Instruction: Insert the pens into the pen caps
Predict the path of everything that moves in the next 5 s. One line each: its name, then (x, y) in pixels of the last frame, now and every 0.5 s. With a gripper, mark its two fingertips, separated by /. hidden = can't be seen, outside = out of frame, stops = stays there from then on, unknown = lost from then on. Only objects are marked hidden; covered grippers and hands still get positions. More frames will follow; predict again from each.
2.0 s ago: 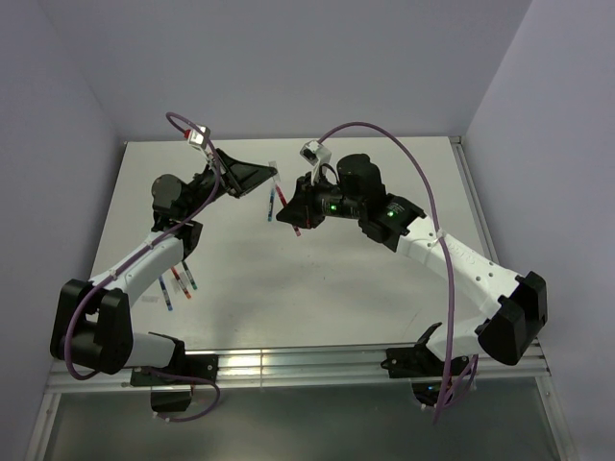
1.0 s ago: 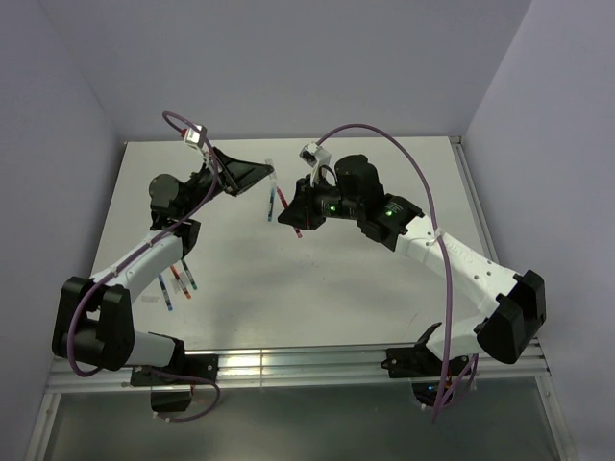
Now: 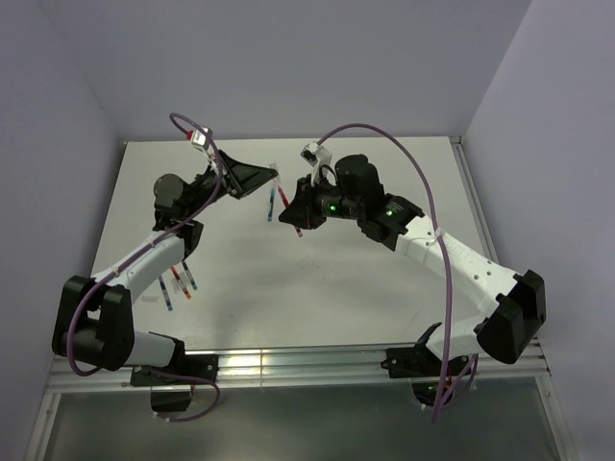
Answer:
pink-red pen: (288, 208) (293, 207) (296, 206) (299, 211) (301, 217) (304, 221) (308, 220) (318, 193) (309, 196) (298, 202) (290, 206)
clear pen cap: (276, 173) (282, 176) (286, 178) (288, 183) (290, 190) (293, 194) (298, 194) (314, 165) (304, 168) (292, 173) (283, 178)
robot's left gripper: (275, 171)/(275, 170) (279, 173)/(279, 173) (286, 176)/(286, 175) (288, 182)/(289, 182) (290, 190)/(291, 190) (293, 196)/(294, 196) (297, 200)/(299, 199) (319, 229)/(320, 229) (290, 220)/(296, 219) (268, 175)/(281, 172) (278, 172)/(290, 171)
robot's right gripper: (280, 217)/(281, 216) (282, 215)/(284, 214) (286, 212)/(287, 211) (290, 216)/(291, 215) (293, 221)/(294, 221) (297, 226)/(299, 225) (302, 228)/(304, 227) (312, 201)/(314, 201) (304, 190)/(305, 189) (283, 208)/(285, 207) (279, 213)/(280, 212)

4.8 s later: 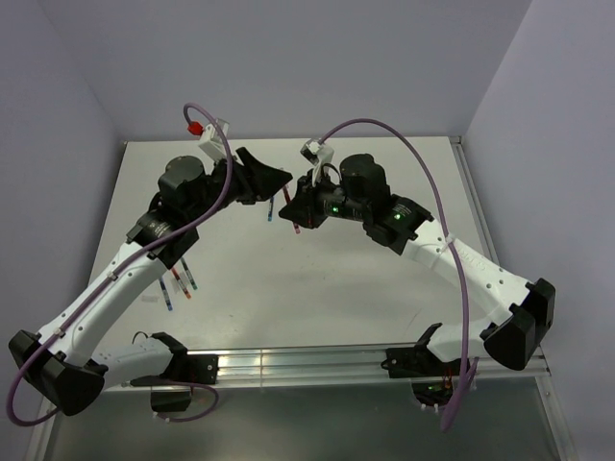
pink-red pen: (290, 206) (289, 208) (289, 211) (289, 214) (291, 217) (293, 220) (296, 212) (298, 208) (299, 211) (302, 213) (304, 215)
clear pen cap: (283, 177) (282, 180) (280, 183) (280, 186) (282, 188) (283, 190) (285, 183) (286, 180) (289, 182) (292, 184) (294, 186)
robot's left gripper: (276, 175)/(289, 173) (283, 173)/(291, 172) (285, 176)/(287, 176) (286, 182)/(287, 183) (288, 186)/(289, 187) (289, 187)/(290, 188) (290, 178)/(292, 179) (290, 177)/(292, 177) (292, 179)/(294, 178) (299, 182)/(300, 183) (302, 186)/(304, 187)
robot's right gripper: (279, 213)/(281, 212) (279, 213)/(280, 212) (280, 214)/(281, 213) (279, 222)/(280, 221) (280, 227)/(281, 226) (280, 227)/(280, 226) (285, 216)/(286, 215) (290, 211)/(292, 210) (289, 213)/(290, 212) (291, 218)/(292, 217) (293, 221)/(293, 220)

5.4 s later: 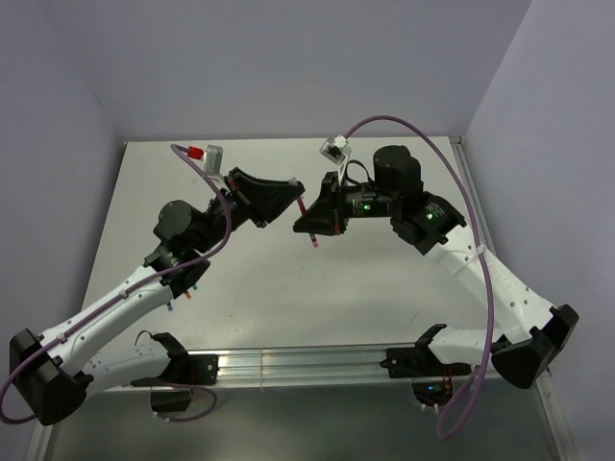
pink-red pen: (307, 217) (307, 218) (307, 212) (309, 202) (304, 197) (288, 189) (268, 184) (254, 200) (256, 209) (247, 209) (242, 208)
clear pen cap: (296, 187) (295, 189) (293, 184) (293, 177) (288, 173) (283, 172) hidden hidden (258, 192) (246, 193) (239, 193)
robot's left gripper: (303, 188)/(304, 189) (303, 191)/(304, 192) (298, 186)/(300, 187) (297, 176)/(299, 176) (296, 177)/(298, 177) (278, 161)/(281, 161) (261, 166)/(264, 165) (252, 181)/(255, 181) (252, 184)/(257, 183) (249, 186)/(255, 185) (170, 222)/(178, 215)
robot's right gripper: (294, 222)/(295, 221) (295, 223)/(296, 222) (295, 221)/(296, 220) (296, 206)/(298, 204) (293, 194)/(298, 189) (296, 189)/(306, 181) (322, 176)/(338, 170) (326, 182)/(342, 176) (326, 182)/(343, 176) (326, 182)/(343, 176) (323, 185)/(339, 179)

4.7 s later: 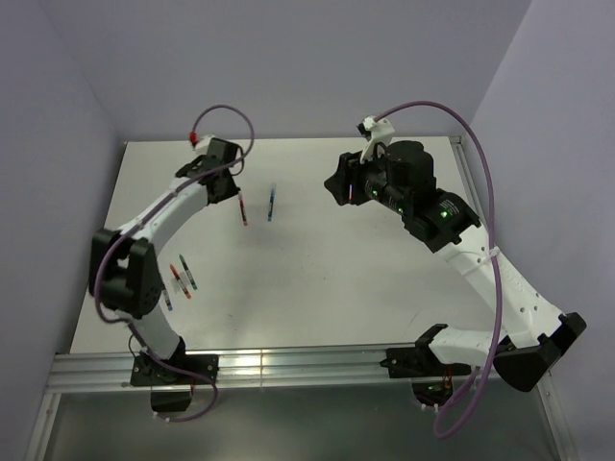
green pen: (188, 272) (188, 272) (188, 272) (188, 272) (200, 251) (211, 229) (226, 205) (249, 186) (265, 184) (270, 184) (271, 184)
robot's left gripper: (219, 195)/(227, 191) (167, 250)/(174, 242) (176, 257)/(183, 250) (178, 261)/(185, 255) (182, 258)/(182, 258) (185, 236)/(185, 236) (219, 185)/(219, 185) (243, 164)/(243, 164) (256, 163)/(256, 163) (260, 163)/(260, 163) (260, 165)/(261, 165)
robot's right gripper: (325, 183)/(342, 177) (319, 189)/(334, 182) (315, 191)/(331, 184) (313, 193)/(329, 186) (311, 197)/(327, 189) (310, 199)/(325, 191) (280, 209)/(292, 201) (261, 200)/(273, 194) (257, 194)/(268, 190) (258, 195)/(265, 192) (261, 196)/(262, 195)

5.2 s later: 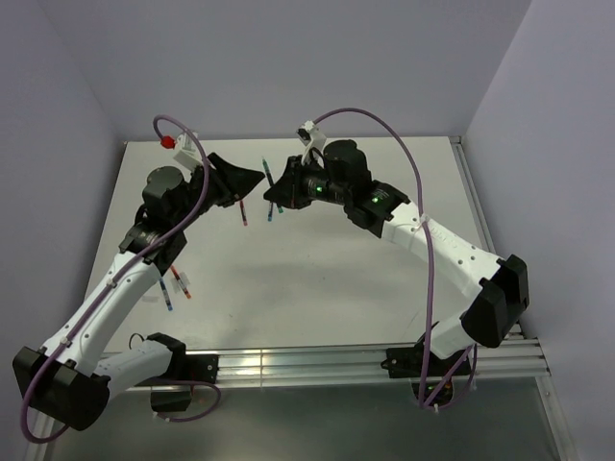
green pen: (272, 184) (276, 193) (275, 206) (274, 213) (273, 217) (273, 217) (273, 217) (273, 217) (273, 217) (271, 213) (269, 210)
clear pen cap: (184, 279) (184, 279) (184, 279) (184, 279) (184, 279) (184, 279) (185, 278) (186, 278) (190, 272) (217, 228) (243, 184)
robot's left gripper: (253, 176)/(261, 172) (212, 203)/(225, 193) (187, 253)/(198, 244) (181, 270)/(192, 261) (180, 274)/(189, 266) (179, 276)/(188, 268) (181, 278)/(189, 271) (184, 279)/(191, 273) (188, 275)/(189, 274) (211, 217)/(211, 216) (243, 155)/(243, 155)
robot's right gripper: (266, 195)/(267, 195) (275, 204)/(277, 203) (270, 217)/(272, 216) (268, 227)/(269, 227) (268, 227)/(270, 227) (269, 227)/(270, 227) (269, 227)/(270, 227) (269, 227)/(270, 227) (269, 228)/(270, 227) (273, 223)/(274, 222) (261, 221)/(262, 221)

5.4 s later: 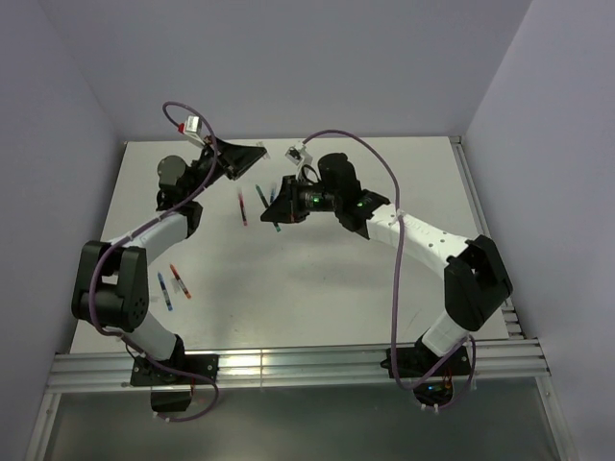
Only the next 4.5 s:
green pen: (267, 207) (278, 193) (280, 192) (281, 194) (281, 192) (284, 190) (287, 192) (290, 195) (295, 202) (298, 207)
clear pen cap: (263, 151) (268, 156) (269, 157) (267, 156) (270, 158) (273, 160) (277, 165) (281, 170) (287, 177) (291, 181)
robot's left gripper: (263, 149)/(263, 148) (269, 154)/(269, 154) (272, 156)/(271, 155) (268, 154)/(268, 154) (270, 157)/(270, 156) (273, 158)/(272, 158) (279, 162)/(279, 161) (281, 168)/(281, 168) (291, 177)/(292, 177) (297, 187)/(297, 187)
robot's right gripper: (262, 218)/(263, 217) (273, 202)/(274, 202) (274, 202)/(275, 202) (274, 204)/(275, 203) (275, 204)/(276, 204) (278, 201)/(279, 201) (281, 202)/(282, 201) (283, 204)/(284, 204) (290, 212)/(291, 212) (297, 220)/(298, 219)

